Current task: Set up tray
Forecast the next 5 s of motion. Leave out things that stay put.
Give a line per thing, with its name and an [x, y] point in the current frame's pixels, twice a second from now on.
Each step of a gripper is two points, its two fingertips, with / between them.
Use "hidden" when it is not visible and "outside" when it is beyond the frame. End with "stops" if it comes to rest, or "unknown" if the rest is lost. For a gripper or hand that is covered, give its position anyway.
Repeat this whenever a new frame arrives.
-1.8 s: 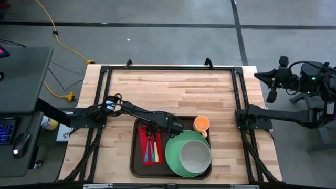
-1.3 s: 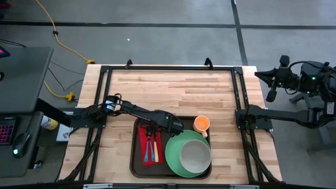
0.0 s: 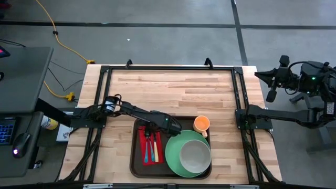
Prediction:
robot's left gripper: [148, 127]/[149, 127] [151, 127]/[153, 127] [149, 129]/[150, 129] [147, 129]/[149, 129] [145, 129]/[146, 130] [145, 127]/[146, 127] [145, 120]/[147, 121] [146, 112]/[147, 113] [150, 114]/[150, 114] [138, 110]/[139, 111] [138, 109]/[139, 110]
robot's right gripper: [253, 75]/[253, 75] [251, 76]/[251, 76] [251, 76]/[251, 76] [251, 75]/[251, 75] [251, 75]/[251, 75] [251, 75]/[251, 75] [249, 75]/[249, 75] [223, 83]/[223, 83] [183, 97]/[183, 97] [161, 118]/[161, 118] [156, 126]/[156, 126]

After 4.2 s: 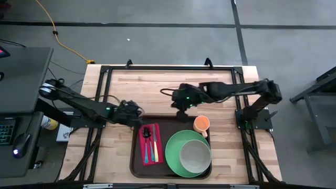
robot's left gripper: [143, 112]/[144, 113] [138, 110]/[138, 110] [138, 109]/[139, 110] [139, 110]/[139, 110] [139, 110]/[139, 110] [139, 111]/[140, 111] [139, 111]/[140, 111] [141, 110]/[141, 111] [132, 98]/[133, 99] [129, 96]/[129, 97] [131, 93]/[131, 93]
robot's right gripper: [173, 106]/[173, 106] [158, 124]/[158, 124] [155, 126]/[155, 126] [154, 126]/[154, 126] [156, 127]/[156, 127] [160, 130]/[160, 130] [161, 133]/[161, 133] [161, 123]/[161, 123] [172, 105]/[172, 105] [204, 90]/[204, 90] [212, 87]/[212, 87]

